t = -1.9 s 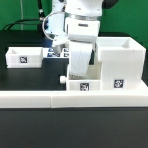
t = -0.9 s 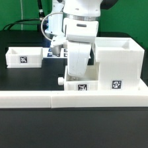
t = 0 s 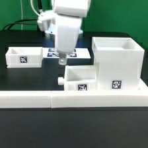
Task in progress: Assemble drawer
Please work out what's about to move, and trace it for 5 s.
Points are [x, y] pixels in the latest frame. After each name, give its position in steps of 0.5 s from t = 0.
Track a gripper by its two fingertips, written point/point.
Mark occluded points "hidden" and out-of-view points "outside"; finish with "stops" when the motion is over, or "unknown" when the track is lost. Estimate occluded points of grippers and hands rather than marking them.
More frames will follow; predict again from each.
white drawer with knob: [81, 81] [81, 81] [81, 81] [83, 81] [85, 81] [88, 81] [90, 81] [90, 81] [90, 81] [90, 81] [95, 81]
gripper: [61, 61]/[61, 51] [49, 63]/[50, 53] [39, 74]/[41, 62] [55, 79]/[54, 67] [57, 81]/[56, 68] [69, 81]/[68, 68] [69, 82]/[68, 69] [70, 82]/[70, 69] [58, 82]/[58, 69] [56, 82]/[58, 69] [63, 82]/[62, 69]

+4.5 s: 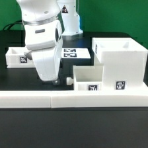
white drawer with knob: [90, 81] [95, 81] [101, 81] [107, 81] [111, 81] stops
gripper: [56, 82]/[58, 69] [63, 82]/[62, 69] [71, 83]/[70, 70] [84, 84]/[83, 71] [80, 84]/[81, 71] [62, 78]/[65, 66] [52, 70]/[57, 60] [41, 68]/[53, 59] [36, 59]/[55, 53] [35, 57]/[56, 52] [35, 50]/[56, 47]

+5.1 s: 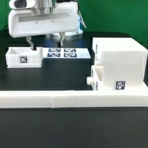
white drawer with knob: [24, 57] [24, 57] [24, 57] [25, 57] [25, 58] [29, 57] [35, 57] [39, 58] [39, 58] [45, 60] [53, 62]
gripper: [36, 50]/[57, 47] [34, 50]/[55, 48] [30, 57]/[50, 56] [31, 59]/[50, 58] [37, 58]/[44, 58] [40, 58]/[41, 58] [47, 56]/[49, 56] [53, 56]/[54, 56] [53, 56]/[54, 56] [56, 58]/[57, 58] [60, 59]/[61, 58]

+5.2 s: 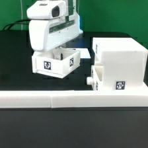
white drawer with knob: [56, 62] [57, 63] [57, 63] [58, 63] [60, 63] [63, 64] [68, 66] [71, 66] [72, 66] [74, 66] [79, 66]
gripper: [59, 59]/[60, 59] [57, 57]/[57, 56] [56, 58]/[57, 57] [57, 60]/[57, 59] [59, 59]/[60, 59] [60, 59]/[60, 58] [62, 61]/[62, 61] [62, 62]/[62, 62] [64, 63]/[64, 62] [64, 63]/[64, 62] [68, 63]/[68, 62]

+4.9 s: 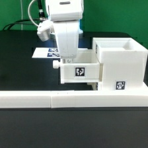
white drawer with knob: [79, 66] [79, 66] [83, 66] [82, 66] [82, 66] [82, 66] [82, 66] [82, 66] [82, 66] [82, 66] [85, 65]
gripper: [68, 62]/[68, 62] [68, 63]/[68, 62] [71, 63]/[71, 62] stops

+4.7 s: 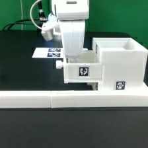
white drawer with knob: [82, 65] [87, 65] [86, 65] [86, 65] [86, 65] [86, 65] [86, 65] [97, 65] [108, 64] [114, 64] [114, 64]
gripper: [71, 63]/[71, 63] [73, 63]/[73, 63] [73, 64]/[73, 63] [74, 65]/[73, 61] [74, 58]/[72, 50] [57, 50]/[55, 41] [52, 60]/[50, 50] [59, 64]/[58, 53] [73, 65]/[72, 54] [84, 66]/[82, 55] [62, 65]/[64, 54]

